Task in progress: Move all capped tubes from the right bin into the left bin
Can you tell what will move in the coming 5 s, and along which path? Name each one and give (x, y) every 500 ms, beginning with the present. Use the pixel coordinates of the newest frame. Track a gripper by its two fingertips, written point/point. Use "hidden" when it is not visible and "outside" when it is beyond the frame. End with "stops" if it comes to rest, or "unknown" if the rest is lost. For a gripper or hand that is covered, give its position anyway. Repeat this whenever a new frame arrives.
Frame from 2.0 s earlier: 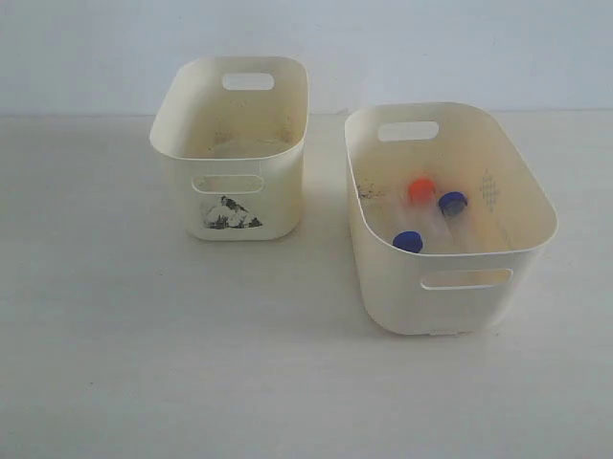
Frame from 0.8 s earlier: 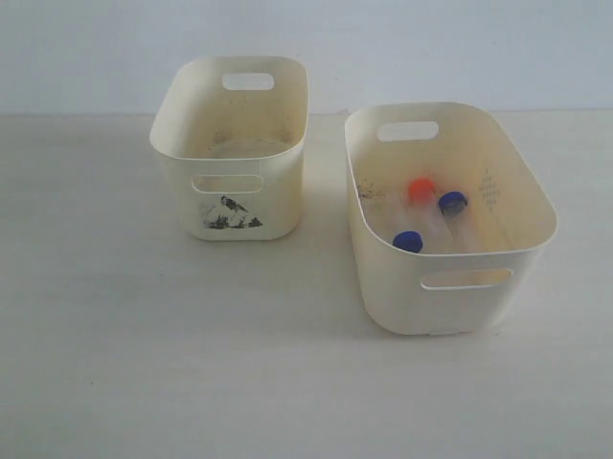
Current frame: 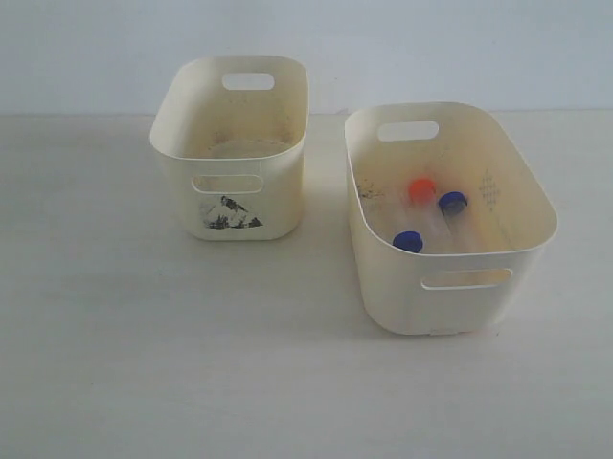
clear tube with blue cap: (401, 224) (401, 224) (401, 224) (401, 224) (401, 224) (401, 224) (401, 224) (401, 224) (402, 225) (408, 220) (410, 135)
robot's right gripper: outside outside outside (544, 82)/(545, 82) (465, 60)/(466, 60) (409, 149)/(448, 144) (390, 198)/(429, 195) (384, 222)/(422, 222) (373, 223)/(410, 225) (379, 235)/(407, 236) (395, 150)/(425, 149)

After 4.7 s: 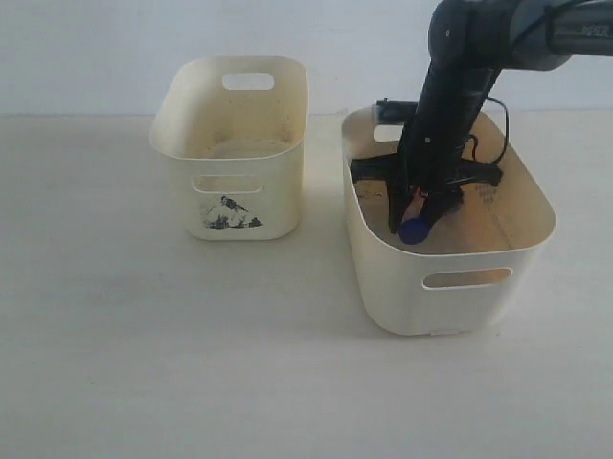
clear tube with blue cap: (412, 216) (409, 80) (291, 110) (210, 139) (262, 165) hidden hidden hidden hidden hidden hidden
robot's right gripper: (382, 224)/(410, 225) (368, 82)/(401, 85) (214, 22)/(248, 25) (299, 43)/(301, 43) (463, 111)/(465, 110) (439, 194)/(440, 193) (424, 196)/(426, 196) (403, 189)/(404, 189) (414, 209)/(416, 209) (418, 216)/(420, 215) (396, 223)/(444, 207)

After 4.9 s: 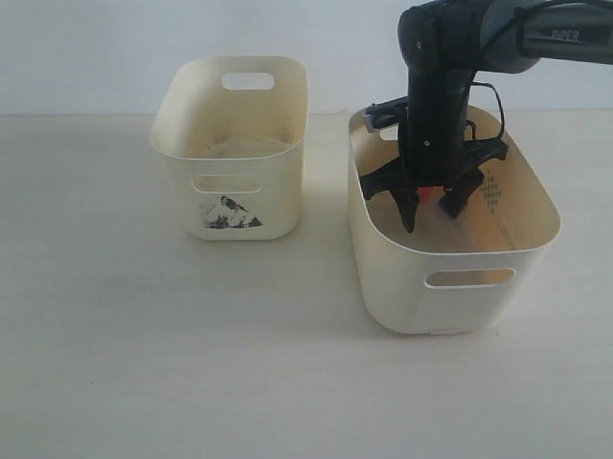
clear tube with orange cap: (433, 210) (431, 213) (431, 211) (434, 151) (388, 50) (280, 26) (226, 105) (211, 169) stops
robot's right gripper: (399, 222)/(441, 208) (395, 222)/(444, 207) (406, 241)/(431, 234) (417, 163)/(444, 155) (414, 61)/(446, 56) (270, 21)/(297, 29) (269, 41)/(275, 40) (446, 118)/(446, 118) (444, 189)/(444, 189) (422, 214)/(422, 214) (412, 204)/(413, 204)

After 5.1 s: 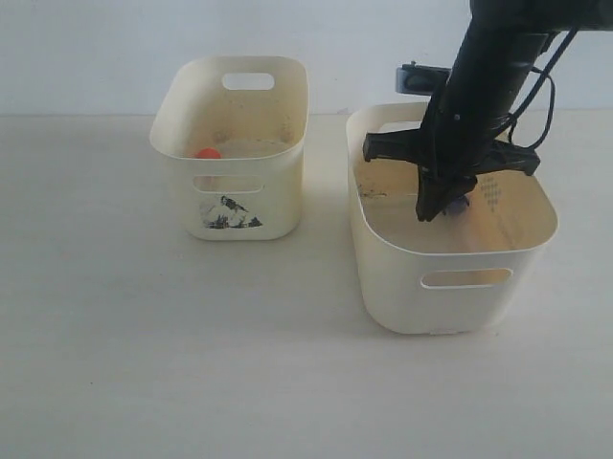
clear tube with orange cap: hidden hidden hidden hidden hidden hidden (402, 252) (407, 249) (389, 128) (299, 84) (265, 114)
clear tube with blue cap: (462, 223) (462, 223) (462, 223) (460, 223) (454, 221) (447, 219) hidden hidden (447, 219) stops
cream bin with checkered mark: (447, 216) (447, 216) (447, 216) (446, 216) (440, 216) stops
robot's right gripper: (411, 206)/(412, 206) (406, 225)/(406, 225) (401, 224)/(401, 224) (399, 236)/(399, 236) (350, 233)/(414, 240) (344, 229)/(419, 235) (360, 252)/(405, 255) (371, 253)/(401, 254) (392, 130)/(427, 129) (240, 46)/(275, 53) (252, 68)/(256, 68)

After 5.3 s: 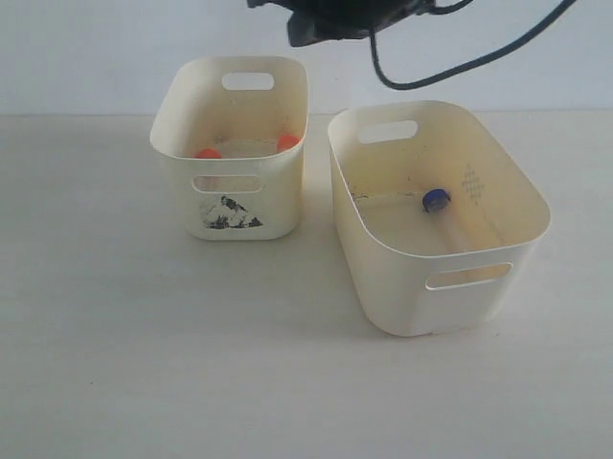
robot's right gripper: (288, 26)/(288, 26) (457, 79)/(458, 79) (431, 156)/(431, 156) (435, 189)/(435, 189) (427, 218)/(427, 218) (419, 225)/(419, 225) (428, 241)/(428, 241) (419, 233)/(434, 226) (406, 251)/(450, 228) (402, 248)/(467, 217) (385, 245)/(458, 212)

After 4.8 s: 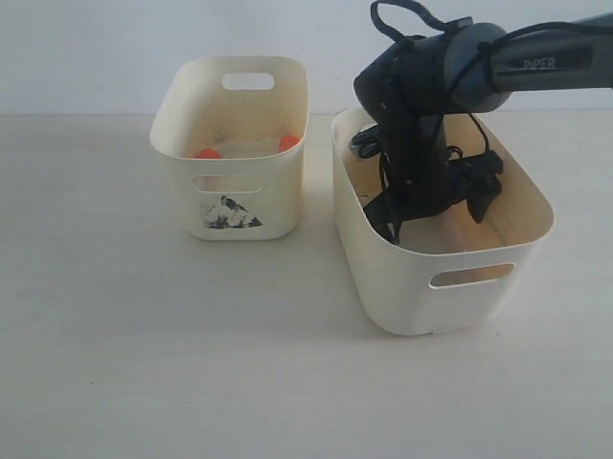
clear tube with orange cap: (267, 148) (267, 148) (267, 148) (267, 148) (267, 148) (267, 148) (271, 149) (277, 150) (283, 151) stops
clear tube with blue cap: (450, 219) (448, 219) (447, 219) (444, 220) (440, 223) (435, 225) (388, 212) (312, 189) (237, 166) (251, 163) (253, 163)
robot's right gripper: (389, 248)/(463, 214) (385, 255)/(456, 222) (378, 264)/(448, 231) (375, 267)/(444, 234) (396, 266)/(420, 256) (403, 263)/(426, 251) (395, 124)/(425, 113) outside outside outside outside

